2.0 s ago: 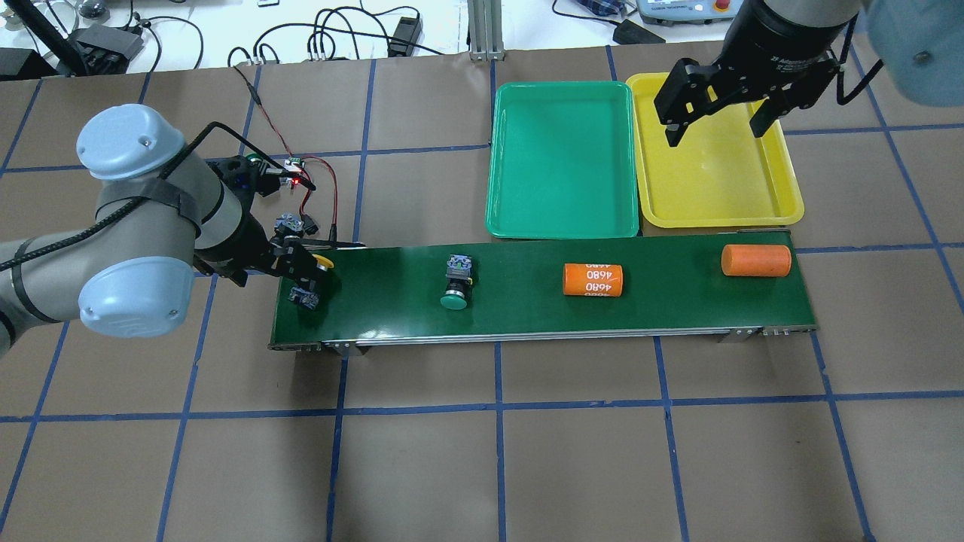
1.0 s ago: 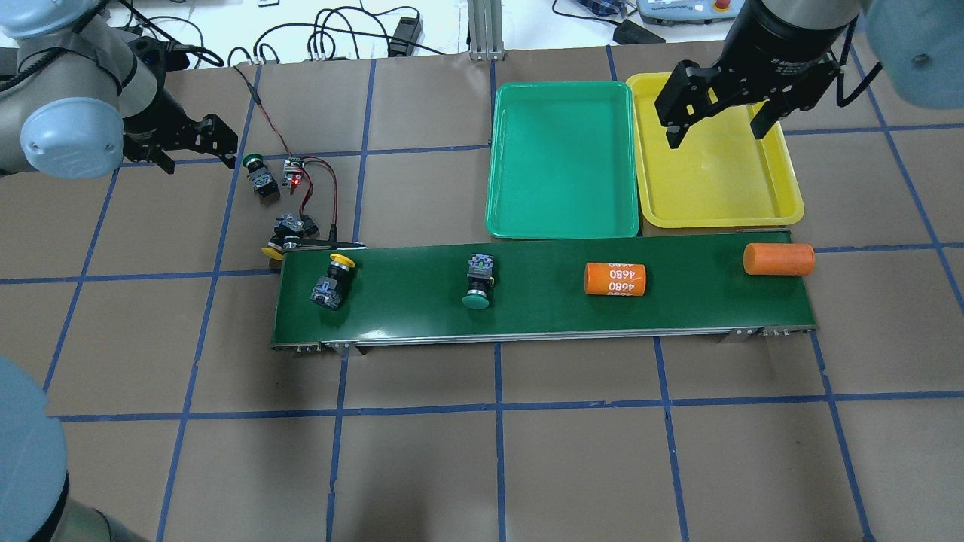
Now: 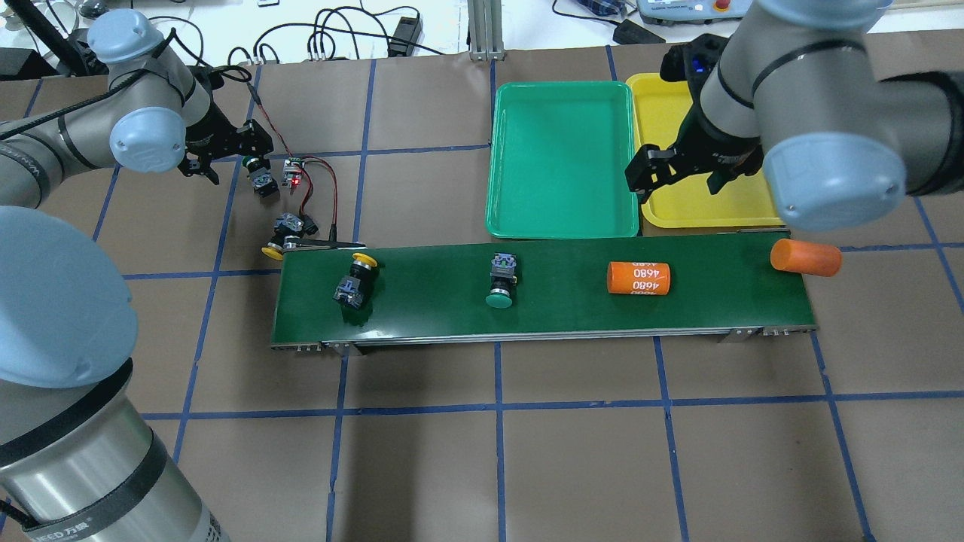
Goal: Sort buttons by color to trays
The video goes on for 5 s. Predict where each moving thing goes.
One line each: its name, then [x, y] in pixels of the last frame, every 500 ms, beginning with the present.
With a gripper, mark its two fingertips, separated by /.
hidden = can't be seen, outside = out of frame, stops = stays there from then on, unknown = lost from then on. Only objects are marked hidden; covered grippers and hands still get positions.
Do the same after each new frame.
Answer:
yellow push button: [357, 280] [368, 280] [378, 280] [390, 279] [401, 279] [412, 278] [424, 277] [435, 277] [446, 276] [458, 275] [470, 275]
green push button: [502, 280] [514, 280] [524, 280] [536, 279] [548, 279] [559, 278] [570, 277] [583, 277] [595, 276] [607, 275] [619, 275]
orange cylinder marked 4680: [639, 279] [651, 277] [662, 277] [673, 277] [685, 276] [697, 275] [709, 275] [723, 275] [734, 274] [746, 274] [758, 274]
plain orange cylinder: [806, 257] [855, 295] [862, 301] stops
green push button: [261, 175] [261, 175] [259, 173] [254, 166] [246, 172] [261, 207] [289, 254] [294, 278] [301, 284] [316, 286] [329, 286]
robot's left gripper: [220, 181]/[266, 167] [231, 183]/[276, 169] [240, 188]/[278, 175] [247, 177]/[268, 170] [231, 175]/[255, 170] [264, 215]/[289, 214] [286, 256]/[310, 262] [291, 282]/[313, 288] [285, 283]/[318, 292] [262, 256]/[313, 268] [216, 220]/[265, 234]
robot's right gripper: [644, 194]/[709, 186] [634, 219]/[695, 212] [634, 235]/[694, 228] [629, 250]/[686, 244] [626, 253]/[683, 247] [624, 237]/[682, 231] [625, 238]/[682, 232] [626, 249]/[682, 241] [630, 250]/[686, 241] [629, 242]/[687, 237] [614, 248]/[672, 244]

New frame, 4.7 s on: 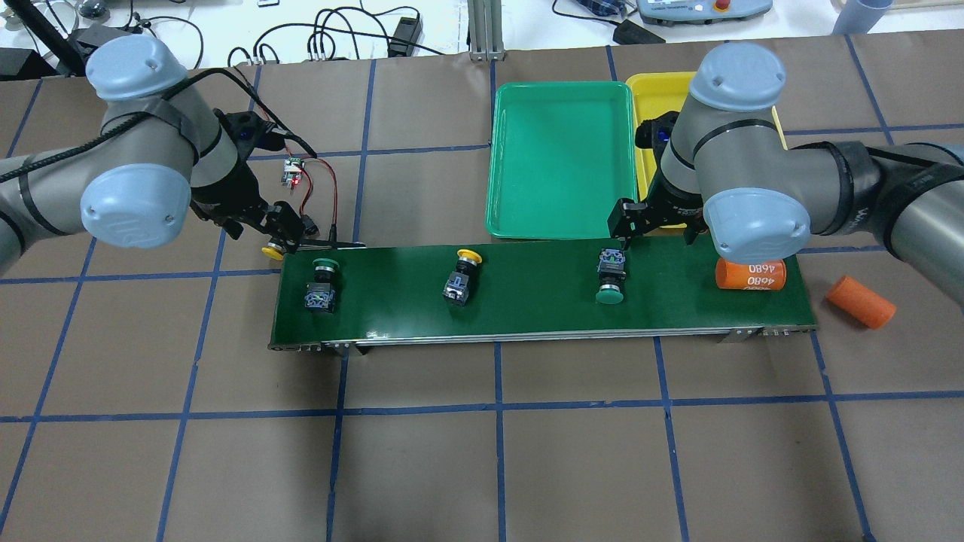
yellow push button: [462, 275] [475, 275] [487, 275] [498, 274] [510, 274] [522, 274] [532, 273] [544, 273] [555, 273] [565, 271] [576, 271]
green push button: [612, 275] [624, 275] [636, 274] [644, 273] [641, 249] [632, 189] [611, 188] [600, 187] stops
orange cylinder marked 4680: [750, 274] [763, 273] [776, 273] [788, 272] [803, 272] [822, 275] hidden [846, 330] stops
plain orange cylinder: [862, 301] [862, 301] [862, 301] [862, 301] [862, 301] [864, 299] [878, 286] stops
green push button: [321, 286] [333, 286] [345, 286] [356, 286] [368, 286] [380, 284] [390, 284] [402, 283] [413, 283] [424, 282] [434, 282]
yellow push button: [282, 236] [282, 236] [282, 236] [282, 236] [282, 236] [281, 236] [280, 235] [268, 220] [242, 207] [267, 247] [284, 273]
robot's left gripper: [242, 237]/[293, 249] [209, 212]/[255, 226] [218, 200]/[259, 210] [247, 205]/[284, 210] [258, 213]/[293, 216] [265, 219]/[298, 222] [274, 226]/[292, 227] [265, 207]/[278, 208] [234, 189]/[250, 189] [257, 239]/[276, 237] [278, 262]/[297, 261]
robot's right gripper: [626, 242]/[684, 238] [609, 250]/[667, 246] [608, 257]/[664, 253] [615, 256]/[658, 253] [627, 243]/[652, 242] [617, 160]/[641, 158] [603, 137]/[630, 136] [603, 139]/[652, 137] [642, 157]/[696, 154] [642, 233]/[693, 231] [641, 216]/[701, 214]

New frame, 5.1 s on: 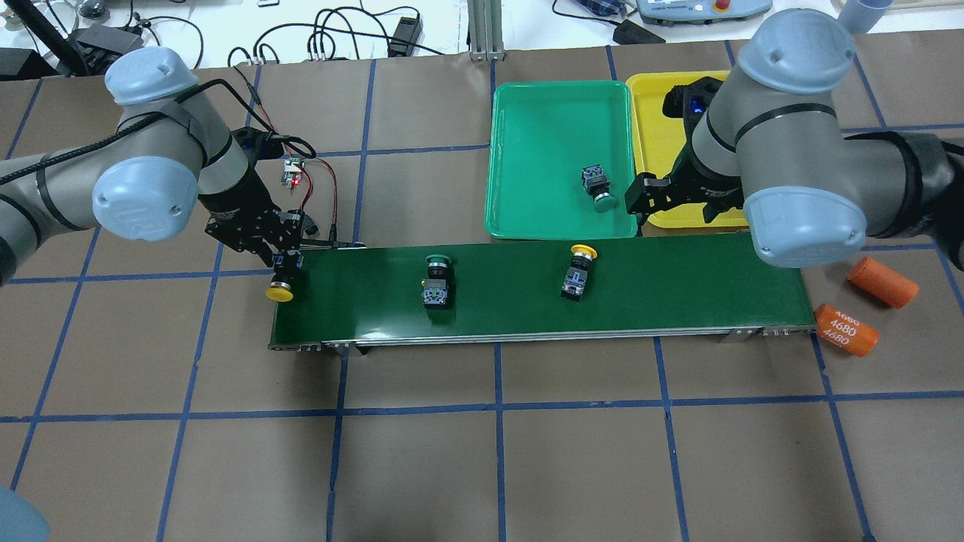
yellow push button: [578, 271] [590, 271] [601, 270] [612, 269] [622, 269] [633, 269] [645, 268] [653, 267] [662, 261] [676, 215] [690, 163]
green push button: [437, 282] [447, 282] [458, 281] [470, 280] [479, 280] [490, 280] [501, 279] [511, 279] [522, 279] [532, 278] [543, 277]
yellow push button: [285, 275] [286, 277] [295, 277] [306, 277] [317, 277] [327, 276] [338, 275] [348, 275] [359, 275] [370, 275] [381, 274]
robot's left gripper: [275, 263]/[294, 262] [272, 265]/[304, 264] [261, 258]/[315, 254] [222, 232]/[283, 230] [219, 206]/[292, 207] [229, 219]/[304, 221] [190, 230]/[265, 225] [189, 232]/[264, 225] [190, 234]/[265, 228] [193, 235]/[267, 229] [205, 233]/[279, 229]
robot's right gripper: [641, 217]/[703, 216] [639, 231]/[698, 229] [639, 238]/[698, 236] [636, 245]/[694, 243] [633, 246]/[692, 245] [633, 247]/[691, 245] [633, 249]/[690, 247] [630, 259]/[684, 257] [647, 257]/[671, 256] [656, 213]/[677, 212] [678, 138]/[697, 137]

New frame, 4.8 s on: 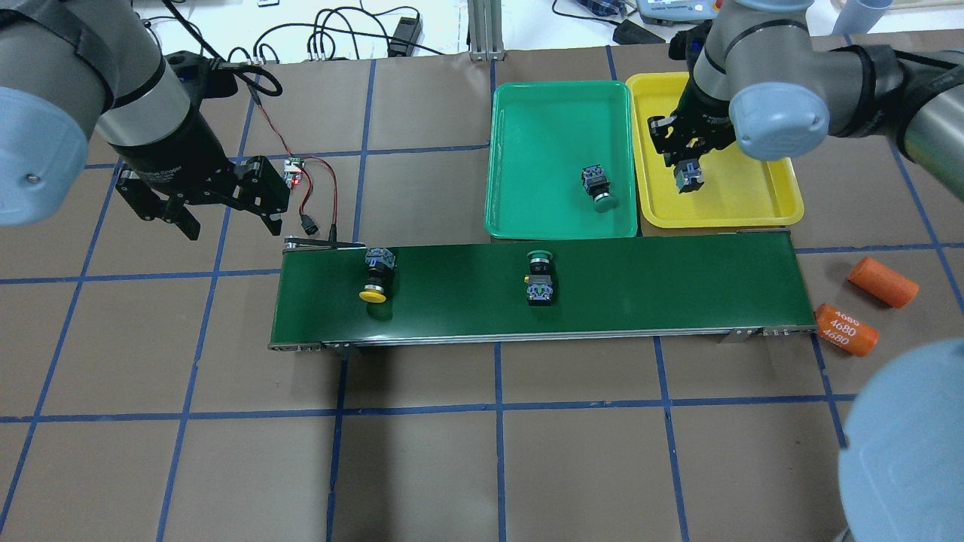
yellow push button: [685, 164] [699, 160] [713, 157] stops
green push button: [539, 277] [551, 277] [562, 276] [574, 275] [585, 275] [597, 275] [609, 274] [621, 274] [632, 274] [642, 273] [654, 273]
yellow push button: [377, 274] [388, 274] [399, 274] [410, 273] [421, 273] [433, 273] [444, 273] [455, 271] [466, 271] [477, 271] [488, 271]
robot's right gripper: [669, 161]/[690, 160] [681, 123]/[701, 122] [671, 124]/[721, 122] [682, 139]/[736, 137] [681, 207]/[739, 207] [666, 250]/[721, 250] [663, 262]/[716, 262] stops

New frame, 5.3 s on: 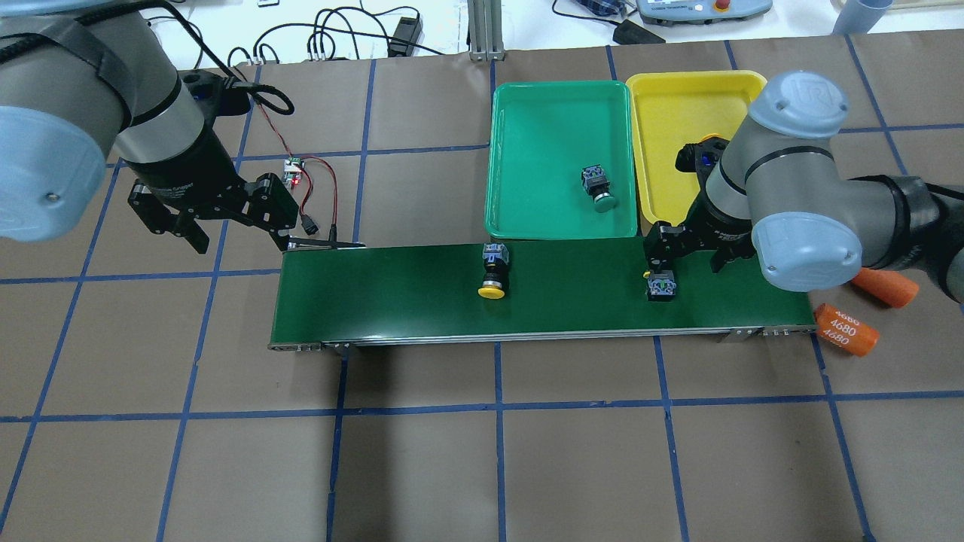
green push button: [660, 273] [672, 273] [684, 271] [687, 271] [686, 234] [627, 194] [574, 189] [565, 194] stops
yellow push button: [494, 271] [505, 270] [515, 269] [527, 269] [537, 268] [547, 268] [558, 268] [568, 268] [579, 268] [590, 267] [600, 267]
robot's right gripper: [657, 266]/[710, 266] [657, 266]/[710, 266] [656, 271]/[708, 271] [665, 273]/[699, 273] [671, 239]/[696, 239] [620, 190]/[643, 191] [558, 181]/[581, 182] [566, 172]/[615, 172] [633, 180]/[690, 175] [661, 240]/[715, 235] [659, 258]/[712, 253]

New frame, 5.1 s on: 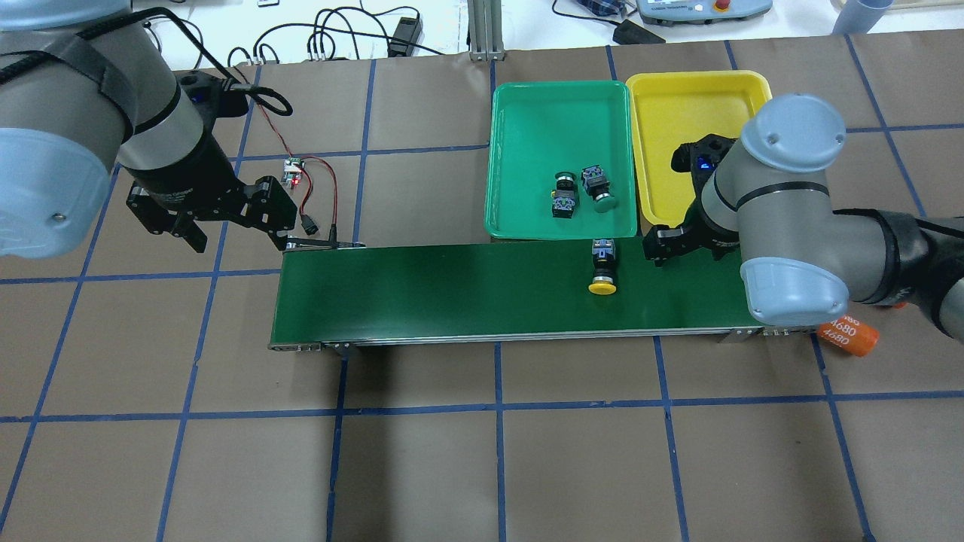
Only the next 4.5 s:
yellow push button: [602, 267] [613, 266] [624, 265] [636, 265] [646, 265] [657, 264] [668, 264] [678, 257] [684, 224] [685, 167]
robot's right gripper: [659, 257]/[712, 253] [657, 244]/[716, 239] [655, 245]/[714, 241] [654, 247]/[712, 242] [653, 248]/[711, 243] [652, 250]/[710, 246] [649, 257]/[706, 253] [656, 258]/[695, 255] [669, 222]/[689, 220] [669, 153]/[688, 152]

